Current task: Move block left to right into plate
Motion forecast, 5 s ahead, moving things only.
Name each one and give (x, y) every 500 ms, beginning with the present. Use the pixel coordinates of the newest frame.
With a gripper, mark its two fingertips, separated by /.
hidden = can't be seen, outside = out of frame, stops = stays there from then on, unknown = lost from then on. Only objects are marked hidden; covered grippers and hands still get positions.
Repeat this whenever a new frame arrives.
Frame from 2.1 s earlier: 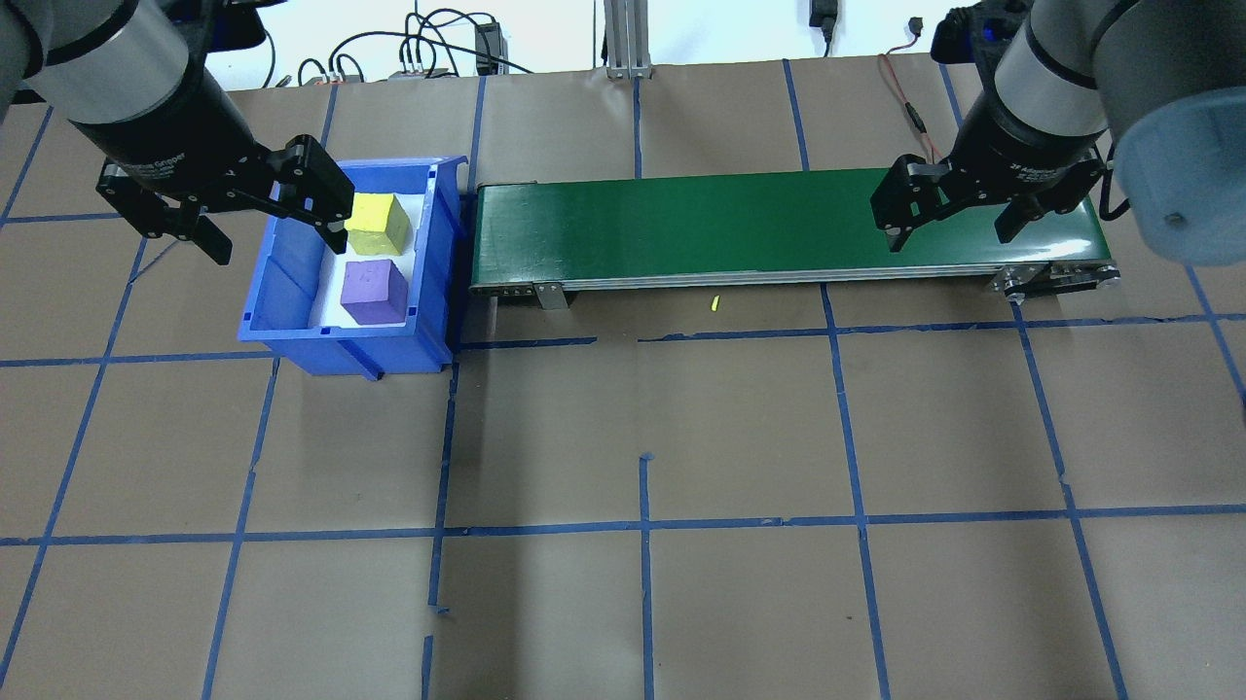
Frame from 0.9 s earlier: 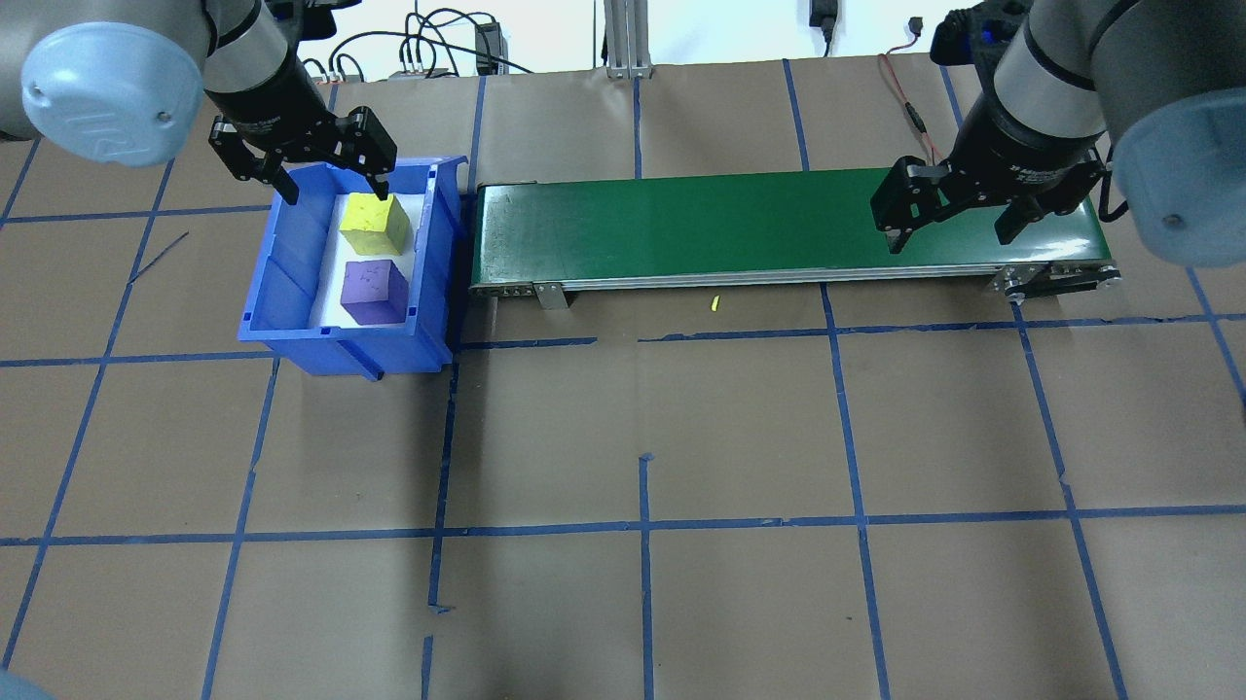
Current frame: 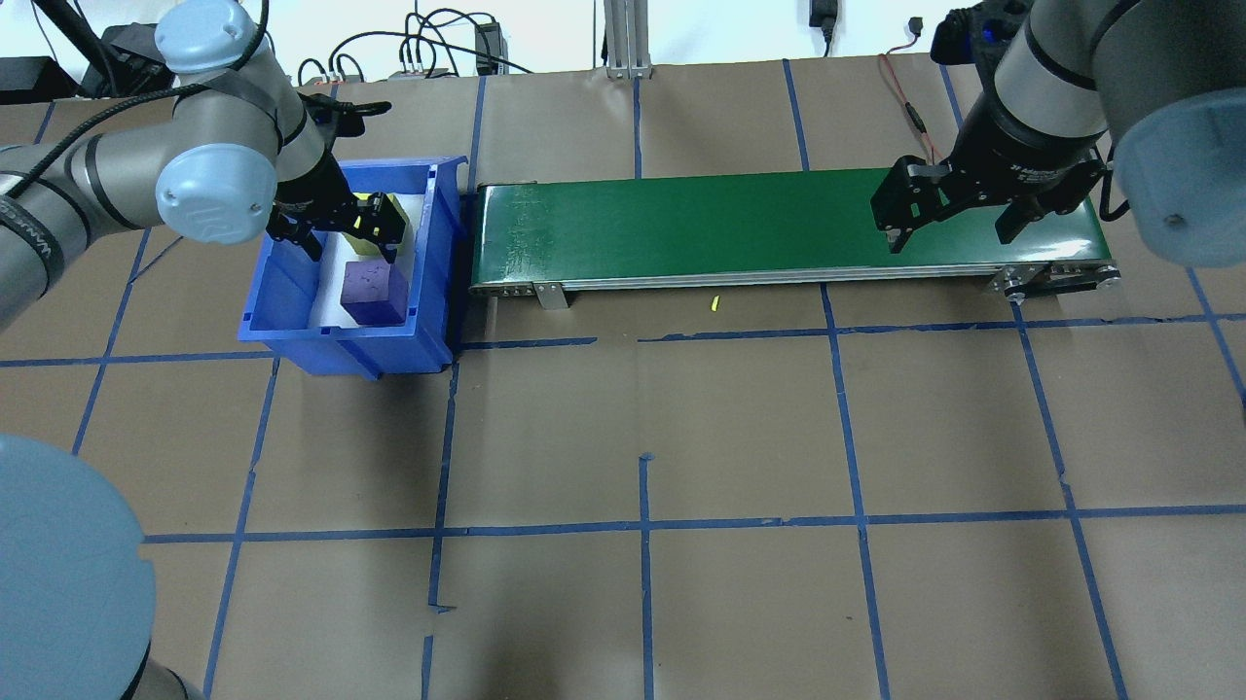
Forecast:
purple block: (374, 292) (372, 290) (360, 275) (327, 201) (418, 176) (498, 197) (522, 215) (545, 216) (570, 214) (595, 213) (621, 211)
robot's left gripper: (323, 256)/(391, 258) (358, 287)/(385, 288) (353, 272)/(374, 272) (315, 199)/(339, 200) (391, 159)/(419, 160) (485, 186)/(518, 186) (484, 203)/(553, 204) (455, 149)/(531, 147) (352, 144)/(424, 143) (334, 180)/(401, 183) (338, 209)/(401, 211)
robot's right gripper: (894, 245)/(997, 237) (894, 245)/(997, 237) (894, 245)/(996, 237) (895, 246)/(997, 237) (896, 245)/(998, 237) (896, 223)/(995, 213) (841, 156)/(925, 152) (776, 126)/(846, 139) (750, 137)/(813, 157) (734, 142)/(795, 167) (719, 162)/(780, 192)

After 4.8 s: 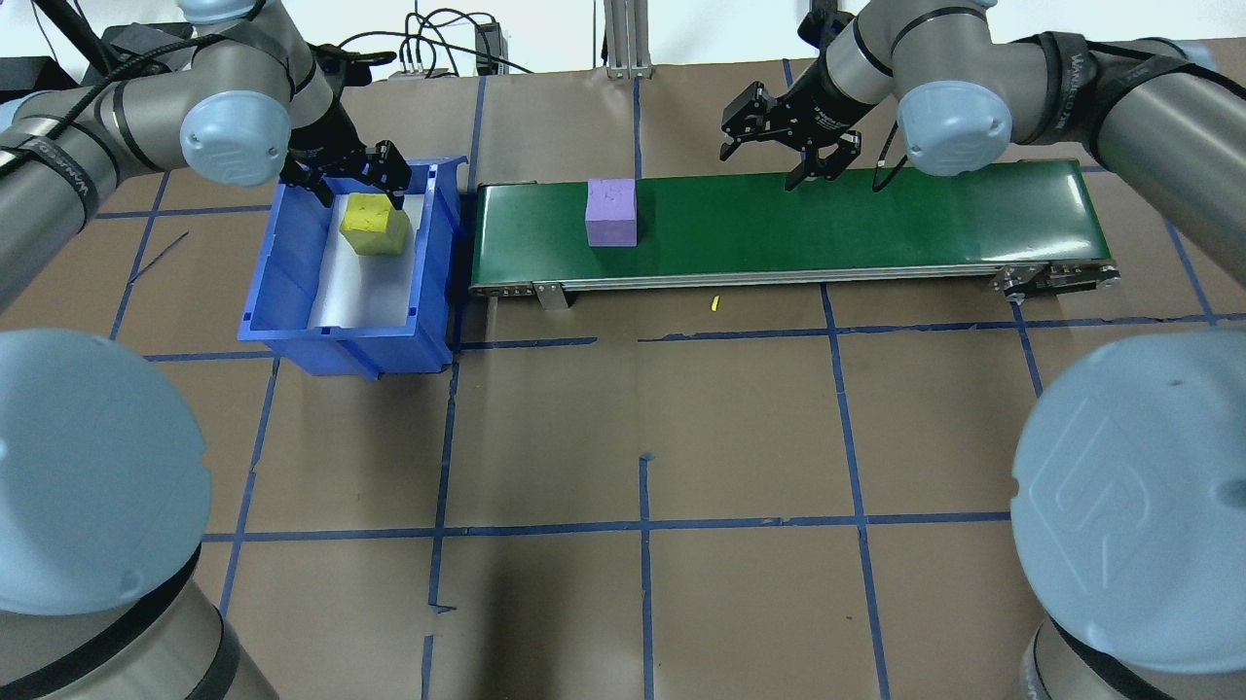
purple block: (611, 212) (639, 211) (664, 210) (690, 210) (717, 208) (741, 206) (767, 208) (900, 185) (1161, 239) hidden hidden
yellow block: (376, 224) (376, 224) (374, 222) (357, 200) (340, 181) (378, 177) (447, 187) (507, 198) (522, 209) (545, 211) (569, 210)
robot's left gripper: (334, 201)/(399, 203) (353, 218)/(401, 220) (368, 228)/(396, 229) (348, 201)/(378, 202) (330, 183)/(363, 182) (364, 179)/(399, 177) (437, 188)/(471, 186) (494, 196)/(533, 195) (485, 205)/(553, 203) (453, 171)/(532, 169) (342, 171)/(439, 168)
robot's right gripper: (723, 156)/(784, 185) (714, 165)/(775, 197) (711, 167)/(771, 198) (711, 174)/(771, 205) (710, 177)/(770, 208) (710, 179)/(770, 210) (745, 205)/(770, 214) (858, 167)/(887, 159) (1120, 212)/(1149, 196) outside outside

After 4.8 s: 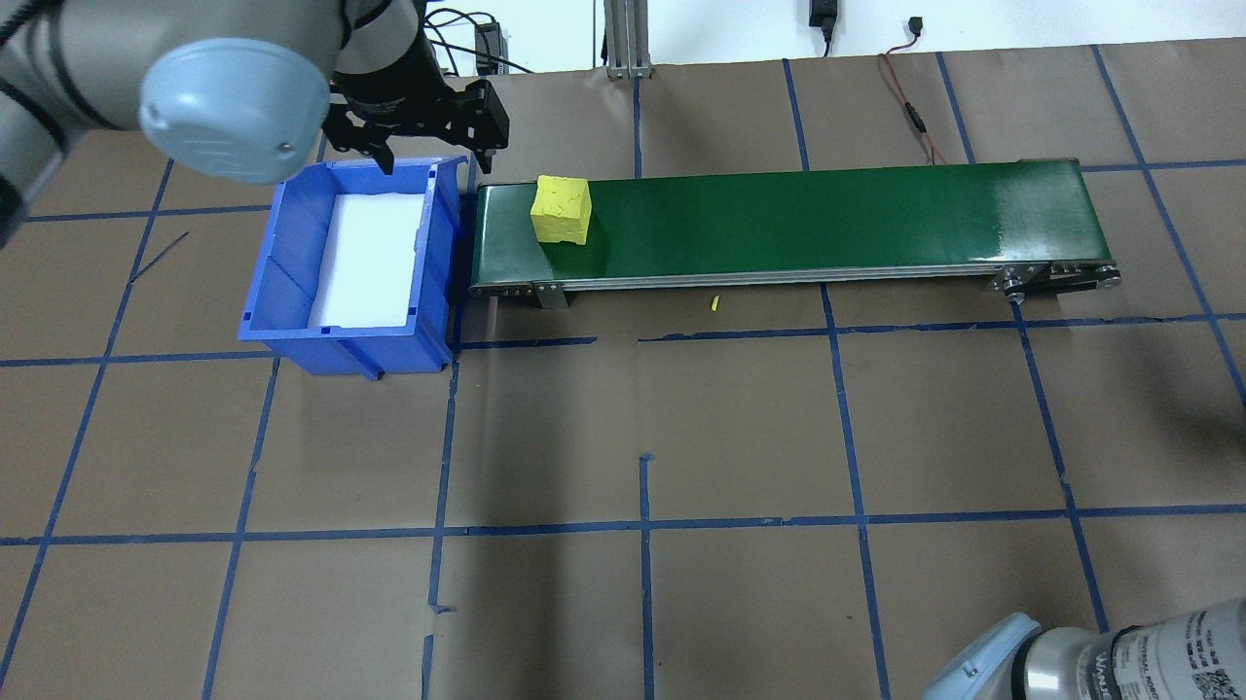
yellow block: (561, 210) (585, 209) (611, 207) (637, 206) (664, 205) (690, 204) (715, 204) (741, 202) (767, 200) (792, 200) (818, 199)
robot's left gripper: (396, 167)/(486, 166) (270, 175)/(375, 172) (267, 183)/(373, 181) (265, 187)/(371, 186) (262, 186)/(368, 184) (259, 187)/(365, 185) (251, 191)/(359, 188) (252, 192)/(359, 188) (256, 196)/(363, 193) (253, 201)/(360, 199) (242, 206)/(348, 202)
robot's right gripper: outside outside outside (1042, 239)/(1129, 226) (895, 213)/(989, 208) (864, 226)/(958, 220) (863, 228)/(957, 222) (861, 216)/(953, 210) (838, 156)/(919, 153) (844, 145)/(914, 149) (833, 161)/(899, 174)

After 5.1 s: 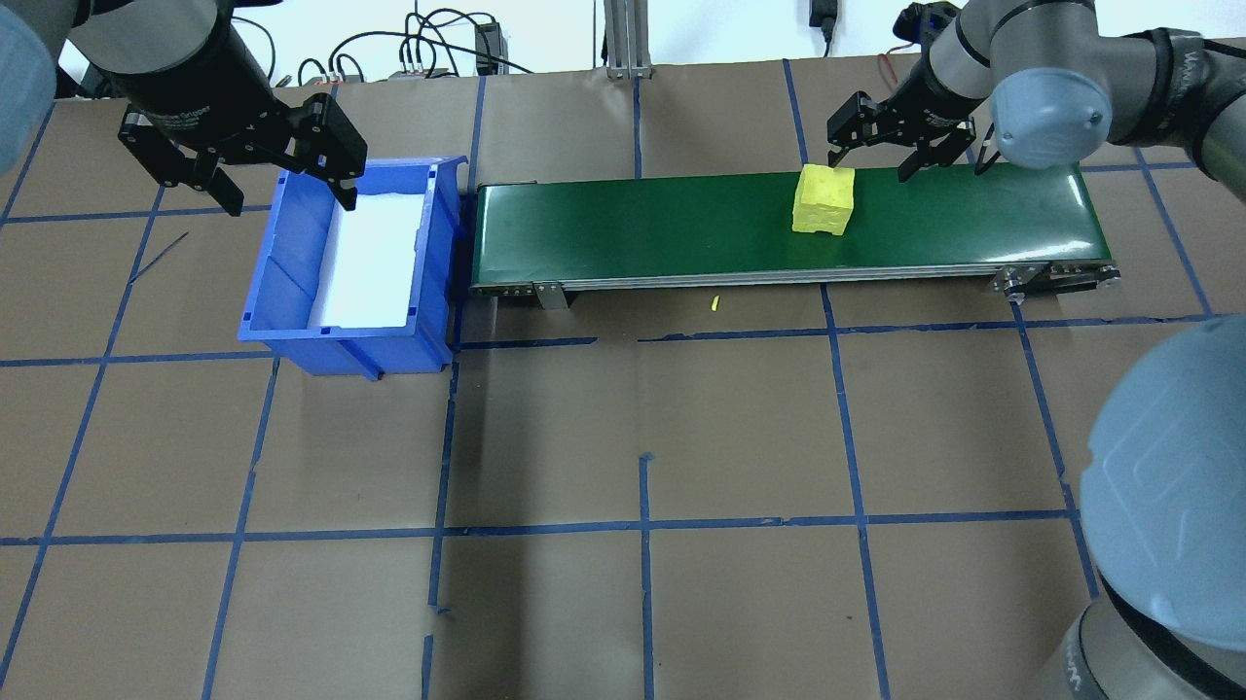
yellow block: (823, 198) (848, 198) (867, 198) (1038, 209) (1156, 216) hidden hidden hidden hidden hidden hidden
robot's right gripper: (832, 162)/(898, 177) (829, 170)/(894, 185) (848, 197)/(870, 201) (965, 182)/(988, 176) (1217, 249)/(1243, 241) outside outside outside outside (1189, 313)/outside (1001, 221)/(1096, 218)

